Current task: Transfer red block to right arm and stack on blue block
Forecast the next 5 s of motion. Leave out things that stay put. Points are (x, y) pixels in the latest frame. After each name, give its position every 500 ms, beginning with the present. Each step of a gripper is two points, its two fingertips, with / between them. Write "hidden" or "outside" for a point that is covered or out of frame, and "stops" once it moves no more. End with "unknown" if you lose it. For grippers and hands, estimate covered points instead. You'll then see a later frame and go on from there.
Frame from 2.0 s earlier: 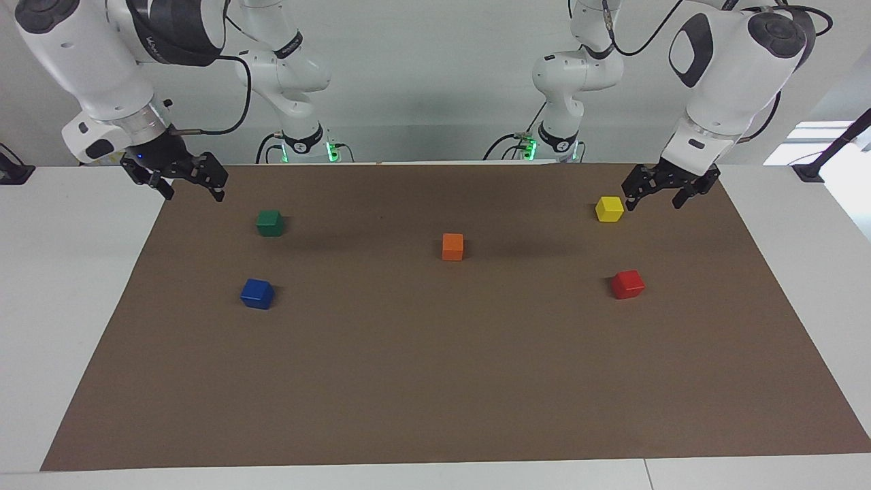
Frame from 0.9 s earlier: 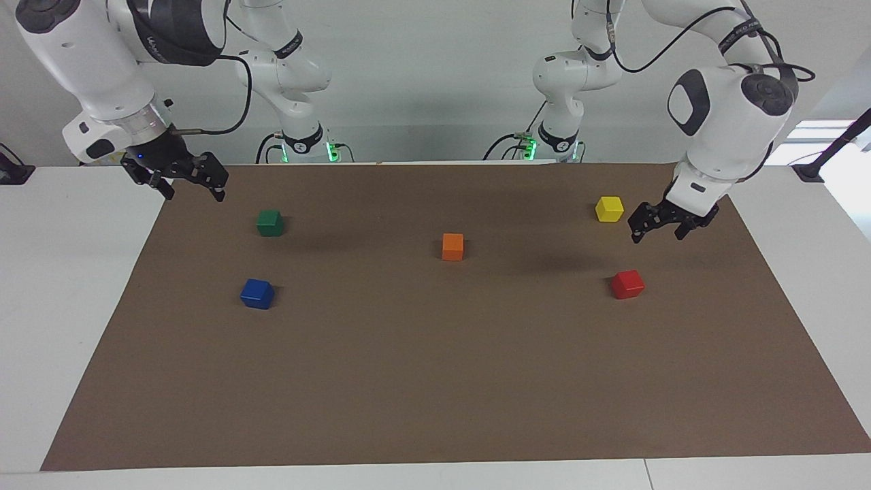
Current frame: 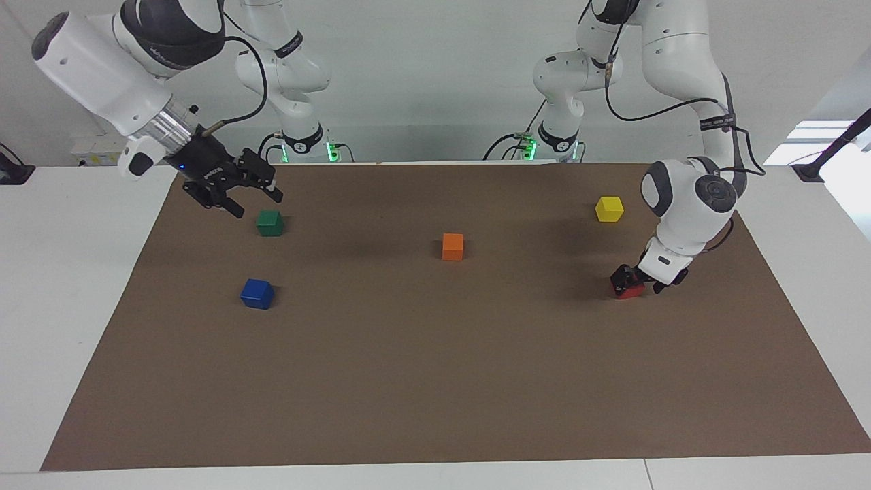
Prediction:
red block: (627, 284) (628, 284) (622, 276) (565, 243) (499, 212) (460, 202) (434, 197) (412, 199) (407, 206) (406, 210) (406, 214)
robot's left gripper: (619, 294)/(654, 292) (615, 292)/(643, 289) (610, 285)/(624, 275) (558, 259)/(560, 240) (497, 232)/(491, 208) (457, 222)/(450, 199) (432, 218)/(425, 196) (412, 220)/(404, 200) (402, 226)/(394, 207) stops
robot's right gripper: (249, 215)/(284, 200) (319, 224)/(327, 196) (367, 234)/(354, 205) (408, 229)/(385, 203) (413, 227)/(385, 204) (431, 222)/(404, 199) (428, 224)/(401, 200) (424, 226)/(397, 203) (424, 227)/(398, 204) (427, 228)/(408, 210) (427, 227)/(411, 212)

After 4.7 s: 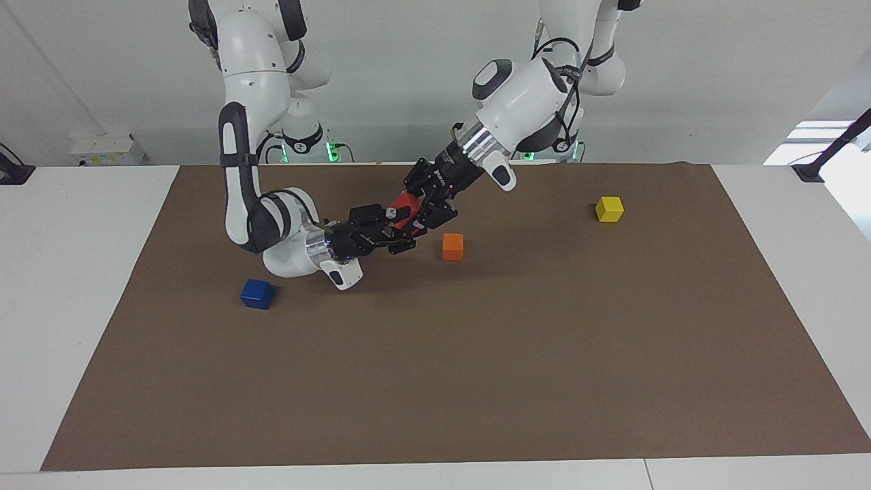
red block: (406, 212) (406, 215) (407, 218) (412, 221) (412, 221) (357, 222) (259, 234) (203, 258) (210, 278) (234, 283) (242, 281)
robot's left gripper: (404, 232)/(396, 212) (405, 232)/(396, 212) (410, 234)/(395, 203) (418, 237)/(402, 204) (501, 237)/(483, 202) (608, 263)/(578, 231) (630, 267)/(617, 239) (638, 253)/(655, 230) (641, 228)/(679, 218) (633, 209)/(677, 208) (620, 213)/(663, 214)
robot's right gripper: (427, 227)/(411, 212) (427, 227)/(411, 212) (430, 231)/(416, 218) (433, 234)/(420, 219) (436, 236)/(426, 221) (372, 233)/(377, 218) (251, 249)/(265, 237) (195, 276)/(220, 272) (202, 295)/(228, 294) (228, 301)/(252, 301) (235, 298)/(257, 299)

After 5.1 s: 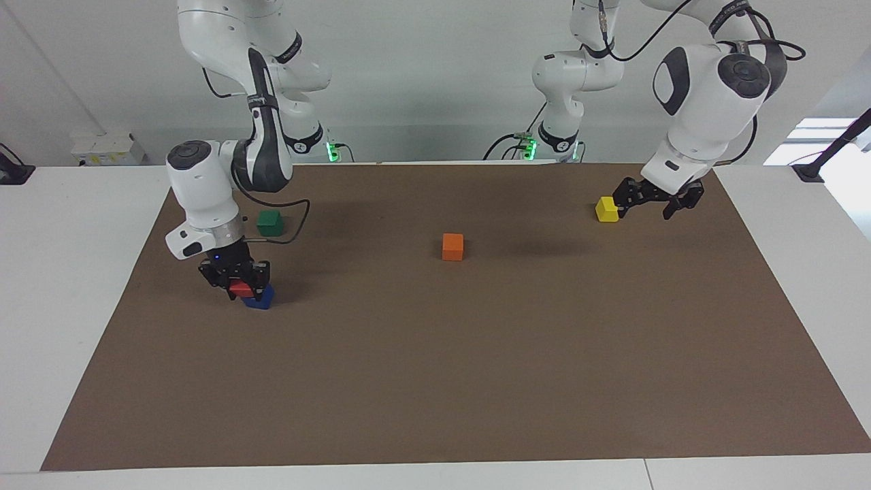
robot's left gripper: (623, 215)/(665, 216) (624, 221)/(668, 222) (625, 224)/(669, 226) (623, 207)/(668, 209) (628, 193)/(675, 195) (640, 193)/(686, 194) stops
robot's right gripper: (235, 297)/(257, 299) (236, 296)/(257, 299) (235, 296)/(256, 298) (235, 295)/(256, 298) (235, 295)/(256, 298) (235, 295)/(256, 298) (230, 292)/(262, 297) (225, 286)/(261, 292) (203, 253)/(245, 258) (199, 209)/(244, 213) (189, 205)/(235, 209)

